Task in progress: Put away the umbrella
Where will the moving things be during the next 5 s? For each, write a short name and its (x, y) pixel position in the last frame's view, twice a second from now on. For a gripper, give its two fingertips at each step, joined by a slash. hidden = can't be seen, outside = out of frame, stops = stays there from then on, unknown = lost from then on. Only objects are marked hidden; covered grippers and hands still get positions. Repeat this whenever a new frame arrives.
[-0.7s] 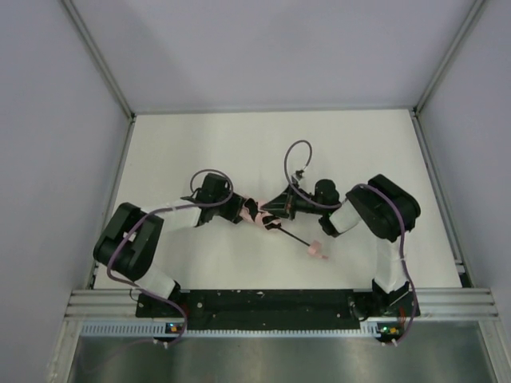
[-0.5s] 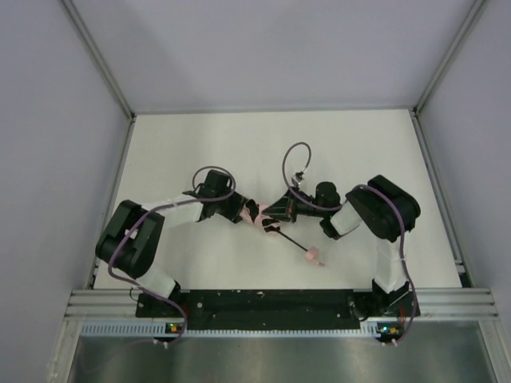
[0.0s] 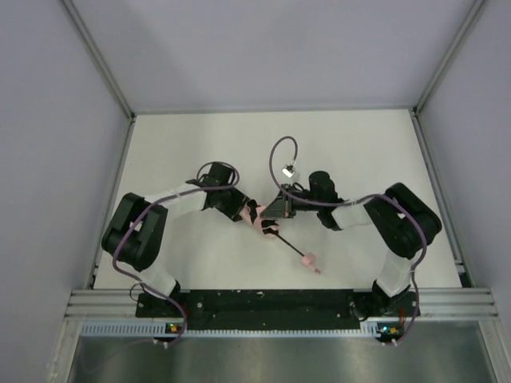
pink and black folding umbrella: (265, 223) (262, 224) (259, 225) (258, 221) (261, 212) (256, 189) (242, 173) (235, 190) (227, 176) (219, 167) (214, 165)
robot's left gripper: (247, 216)/(253, 206) (247, 217)/(253, 208) (242, 219)/(249, 209) (240, 218)/(246, 209) (241, 208)/(245, 198) (237, 183)/(242, 172) (225, 153)/(237, 154) (228, 185)/(239, 188) (226, 173)/(233, 169) (204, 162)/(215, 148) (183, 157)/(198, 141)
robot's right gripper: (261, 216)/(261, 216) (259, 220)/(259, 220) (259, 220)/(259, 220) (256, 220)/(256, 220) (255, 245)/(256, 243) (268, 215)/(278, 206) (294, 201)/(307, 205) (295, 204)/(306, 208) (293, 210)/(304, 214) (292, 210)/(303, 213) (300, 205)/(317, 208)

